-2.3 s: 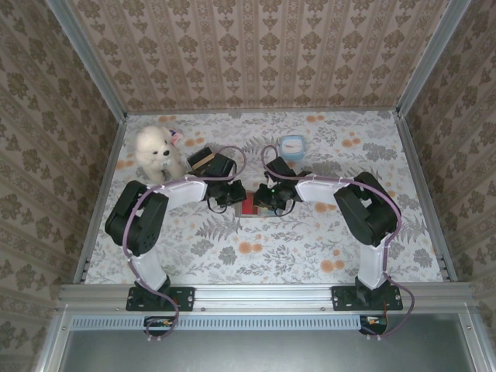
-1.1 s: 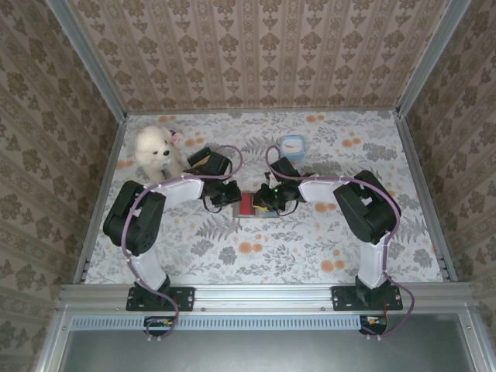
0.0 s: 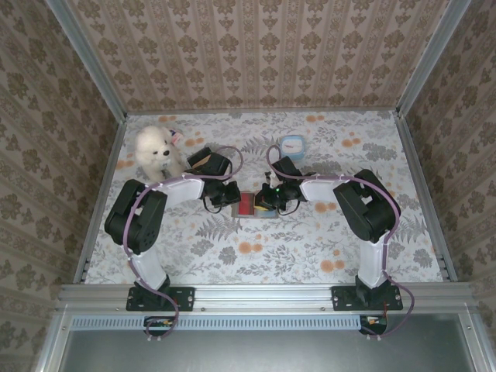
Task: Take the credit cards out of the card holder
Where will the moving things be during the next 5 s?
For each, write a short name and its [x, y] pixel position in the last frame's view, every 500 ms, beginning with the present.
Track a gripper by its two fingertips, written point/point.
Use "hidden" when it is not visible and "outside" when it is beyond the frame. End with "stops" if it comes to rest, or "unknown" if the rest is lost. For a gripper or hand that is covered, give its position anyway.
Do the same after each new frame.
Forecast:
red credit card: [246, 204] [246, 204] [246, 203] [247, 204] [248, 204] [249, 205] [249, 204] [254, 202] [262, 198] [264, 187] [257, 169]
robot's left gripper: [236, 201]/[238, 200] [236, 201]/[237, 201] [236, 201]/[237, 200] [233, 201]/[237, 200] [235, 200]/[238, 199] [241, 195]/[242, 195] [241, 200]/[241, 200] [239, 200]/[240, 200] [238, 200]/[242, 199] [234, 182]/[249, 176] [242, 174]/[255, 166]
robot's right gripper: [255, 206]/[255, 206] [253, 204]/[256, 206] [253, 205]/[255, 206] [258, 206]/[258, 207] [257, 205]/[260, 207] [256, 204]/[260, 206] [256, 204]/[258, 206] [263, 202]/[263, 202] [269, 196]/[269, 196] [272, 187]/[272, 187] [266, 169]/[266, 170]

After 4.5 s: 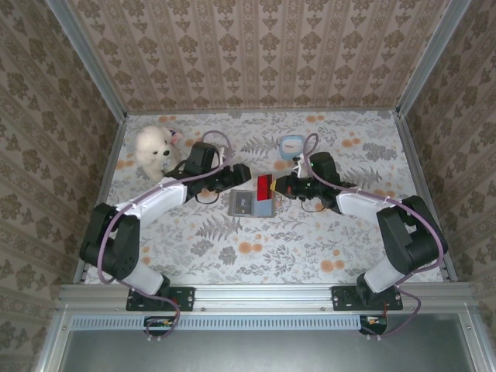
red credit card: [264, 187] [257, 169] [253, 164] [248, 161] [232, 162] [224, 165] [217, 168] [214, 171] stops
robot's left gripper: [234, 182]/[249, 176] [242, 174]/[255, 166] [249, 165]/[251, 163] [246, 161]/[246, 161] [226, 166]/[226, 166] [210, 168]/[210, 168] [209, 170]/[209, 170] [210, 172]/[210, 172] [202, 162]/[212, 170] [183, 158]/[209, 163] [176, 181]/[203, 175]
robot's right gripper: [272, 187]/[272, 187] [266, 170]/[266, 170] [262, 166]/[262, 166] [262, 163]/[267, 170] [276, 168]/[292, 173] [283, 169]/[302, 175] [284, 169]/[302, 174] [283, 169]/[302, 174] [284, 171]/[302, 176] [260, 187]/[274, 189] [245, 202]/[261, 201]

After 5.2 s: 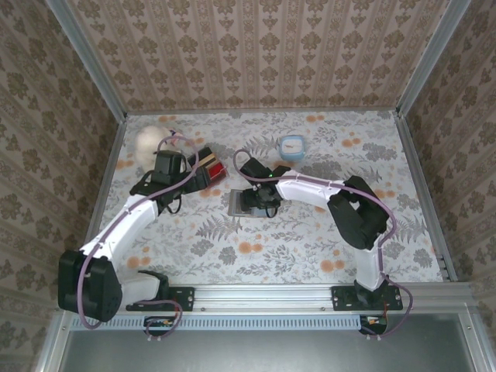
black credit card: [243, 203] [244, 203] [245, 202] [246, 202] [246, 202] [246, 202] [246, 202] [246, 202] [244, 202] [249, 203] [258, 203]
robot's left gripper: [177, 183]/[203, 176] [185, 187]/[209, 178] [197, 196]/[219, 186] [225, 201]/[232, 197] [234, 205]/[239, 202] [236, 205]/[240, 203] [240, 205]/[242, 204] [240, 204]/[240, 204] [238, 205]/[245, 203] [249, 198]/[258, 194] [244, 193]/[254, 188]
robot's right gripper: [247, 206]/[266, 203] [249, 207]/[269, 204] [254, 206]/[269, 203] [254, 206]/[269, 203] [255, 205]/[269, 203] [255, 205]/[269, 203] [255, 204]/[268, 202] [257, 190]/[271, 191] [270, 180]/[285, 184] stops

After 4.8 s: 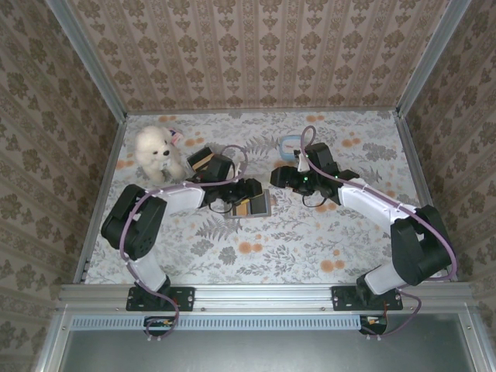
black credit card: [258, 203] [258, 203] [258, 203] [258, 203] [258, 203] [258, 203] [258, 203] [257, 203] [255, 203] [252, 198] [250, 189]
robot's left gripper: [252, 197]/[262, 192] [236, 199]/[244, 194] [242, 200]/[244, 198] [245, 202]/[248, 200] [248, 203]/[250, 201] [248, 204]/[251, 201] [249, 203]/[252, 202] [249, 201]/[250, 201] [246, 202]/[246, 202] [243, 201]/[243, 201] [233, 197]/[233, 197]
robot's right gripper: [271, 180]/[287, 185] [257, 191]/[267, 193] [262, 199]/[268, 200] [263, 202]/[268, 202] [263, 203]/[268, 203] [263, 203]/[267, 203] [263, 203]/[266, 203] [262, 203]/[266, 203] [262, 203]/[266, 203] [262, 202]/[265, 203] [254, 185]/[262, 188]

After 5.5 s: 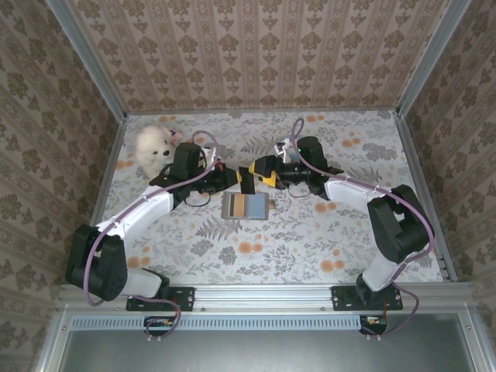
black credit card: [247, 181] [242, 171] [238, 161] [237, 158] [230, 160] [212, 147] [199, 143] [201, 148] [199, 153] stops
robot's left gripper: [240, 179]/[240, 179] [238, 166]/[238, 166] [236, 159]/[237, 157] [234, 152]/[235, 151] [228, 157]/[228, 157] [212, 144]/[212, 144] [200, 142]/[200, 142] [204, 146]/[204, 146] [203, 152]/[203, 152] [199, 146]/[204, 152] [183, 131]/[204, 137]
robot's right gripper: [250, 170]/[259, 178] [247, 159]/[250, 164] [243, 153]/[243, 154] [242, 150]/[242, 151] [252, 154]/[258, 165] [272, 163]/[285, 172] [274, 168]/[290, 176] [275, 169]/[292, 176] [275, 170]/[292, 178] [275, 170]/[292, 178] [270, 173]/[287, 180]

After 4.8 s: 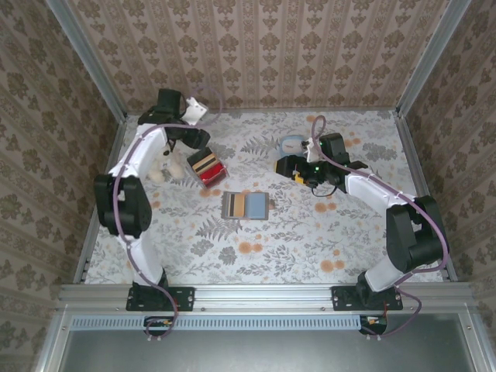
grey card holder: [246, 205] [246, 205] [245, 205] [245, 205] [252, 205] [257, 205] stops
gold credit card: [237, 205] [237, 205] [237, 205] [237, 205] [244, 205] [248, 204] [249, 204] stops
robot's left gripper: [191, 130]/[205, 139] [189, 166]/[212, 165] [203, 191]/[224, 187] [205, 198]/[223, 192] [219, 201]/[228, 199] [238, 200]/[239, 200] stops
robot's right gripper: [275, 170]/[291, 178] [256, 188]/[272, 192] [244, 198]/[252, 201] [244, 203]/[249, 205] [248, 205]/[253, 206] [255, 202]/[259, 203] [255, 202]/[258, 202] [255, 204]/[258, 205] [254, 204]/[257, 205] [256, 204]/[256, 204] [260, 201]/[261, 201]

